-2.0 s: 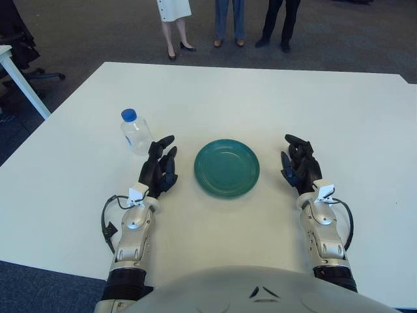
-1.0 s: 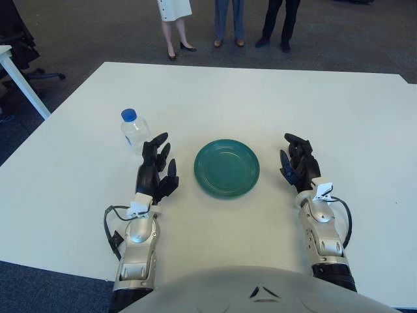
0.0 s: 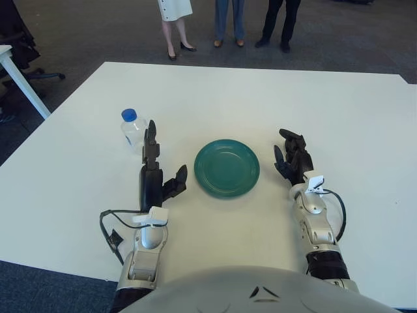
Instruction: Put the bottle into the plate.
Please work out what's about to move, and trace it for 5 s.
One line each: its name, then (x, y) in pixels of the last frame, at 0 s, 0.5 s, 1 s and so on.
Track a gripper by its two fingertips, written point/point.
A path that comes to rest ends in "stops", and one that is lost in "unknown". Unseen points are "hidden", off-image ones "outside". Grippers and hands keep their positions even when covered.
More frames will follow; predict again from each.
left gripper: (185, 165)/(152, 120) (183, 160)/(139, 120) (181, 156)/(125, 119) (178, 147)/(106, 128) (169, 143)/(96, 133) (152, 141)/(83, 143) (152, 138)/(89, 140) (156, 135)/(99, 134) (159, 134)/(105, 129) (159, 133)/(109, 124) (154, 127)/(106, 120)
right gripper: (275, 145)/(280, 130) (273, 144)/(277, 129) (271, 143)/(275, 127) (272, 142)/(276, 127) (275, 140)/(280, 125) (283, 137)/(287, 122) (287, 135)/(291, 121) (290, 133)/(295, 119) (291, 133)/(296, 119) stops

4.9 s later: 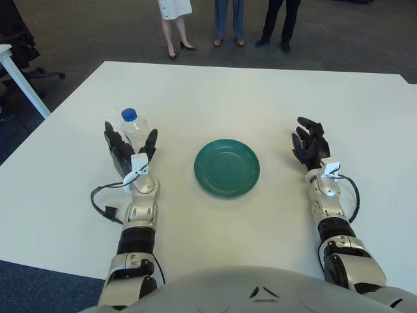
clear plastic bottle with blue cap: (137, 134) (136, 130) (139, 121) (165, 117) (199, 118) (235, 121) (253, 127) (269, 132) (273, 133) stops
left gripper: (155, 129)/(106, 121) (150, 121)/(103, 114) (153, 112)/(119, 105) (157, 110)/(144, 110) (158, 111)/(152, 114) (158, 113)/(156, 115) (157, 112)/(155, 114) (157, 113)/(155, 116) (155, 114)/(153, 117) (154, 115)/(152, 118) (154, 119)/(151, 118)
right gripper: (293, 134)/(298, 119) (293, 136)/(293, 119) (294, 136)/(294, 118) (294, 138)/(294, 121) (295, 139)/(294, 122) (295, 139)/(295, 123) (295, 139)/(295, 123) (295, 139)/(295, 123) (294, 140)/(294, 123) (292, 140)/(292, 123) (288, 140)/(289, 124)

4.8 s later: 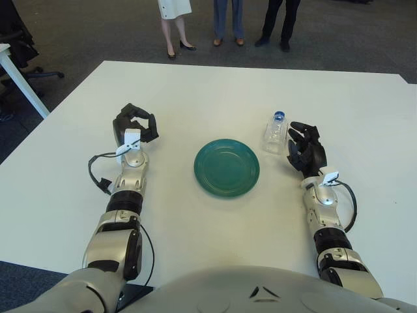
left gripper: (152, 114)/(150, 117) (156, 125)/(153, 119) (160, 137)/(155, 121) (162, 144)/(154, 122) (161, 144)/(150, 121) (160, 143)/(150, 120) (160, 142)/(148, 119) (159, 139)/(148, 117) (160, 136)/(150, 115) (163, 134)/(152, 112) (165, 134)/(154, 112)
right gripper: (290, 140)/(291, 123) (286, 140)/(287, 124) (282, 140)/(284, 125) (281, 139)/(283, 125) (284, 136)/(287, 122) (292, 133)/(295, 118) (301, 132)/(305, 111) (301, 136)/(303, 108) (305, 136)/(299, 101) (312, 129)/(289, 87) (309, 126)/(279, 87)

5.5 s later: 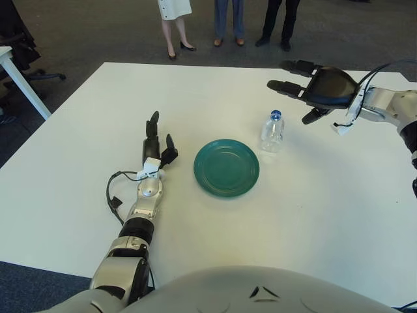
left gripper: (169, 134)/(158, 111) (171, 134)/(159, 111) (173, 136)/(160, 112) (171, 137)/(160, 112) (167, 142)/(154, 116) (162, 148)/(149, 120) (155, 154)/(142, 127) (151, 155)/(138, 129) (149, 153)/(137, 128) (143, 152)/(131, 126) (135, 155)/(124, 127)
right gripper: (303, 122)/(267, 84) (296, 125)/(259, 91) (286, 132)/(249, 100) (281, 136)/(245, 105) (274, 143)/(238, 112) (267, 151)/(230, 119) (265, 154)/(229, 122) (268, 154)/(232, 123) (276, 149)/(240, 117) (280, 144)/(245, 110) (280, 142)/(248, 108)

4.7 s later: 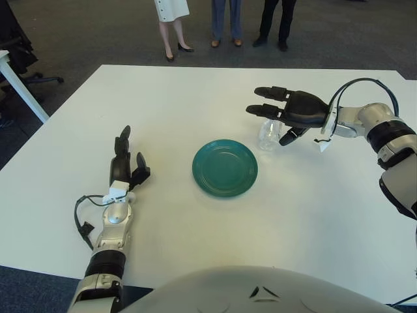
left gripper: (139, 153)/(128, 125) (132, 157)/(121, 129) (125, 161)/(115, 133) (120, 166)/(110, 137) (118, 172)/(108, 143) (121, 174)/(110, 145) (122, 176)/(112, 145) (120, 180)/(111, 146) (109, 205)/(100, 160) (102, 219)/(93, 170) (105, 230)/(97, 179)
right gripper: (280, 143)/(246, 109) (281, 142)/(249, 107) (281, 140)/(253, 104) (281, 139)/(256, 102) (280, 140)/(257, 102) (281, 142)/(256, 106) (284, 147)/(257, 112) (287, 153)/(257, 119) (285, 153)/(255, 121) (283, 155)/(254, 121) (284, 160)/(253, 126)

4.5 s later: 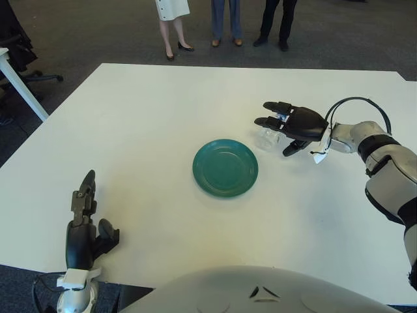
clear plastic bottle with blue cap: (272, 133) (271, 135) (271, 138) stops
left gripper: (102, 219)/(93, 170) (105, 230)/(97, 179) (108, 241)/(102, 187) (110, 250)/(107, 194) (110, 254)/(110, 195) (110, 255)/(111, 197) (111, 254)/(112, 196) (113, 252)/(115, 195) (115, 251)/(118, 195) (119, 252)/(123, 195) (122, 252)/(126, 196)
right gripper: (283, 155)/(254, 121) (284, 160)/(253, 126) (284, 165)/(253, 131) (283, 170)/(252, 135) (282, 172)/(251, 137) (281, 172)/(250, 138) (279, 171)/(250, 138) (278, 171)/(250, 139) (279, 171)/(250, 139) stops

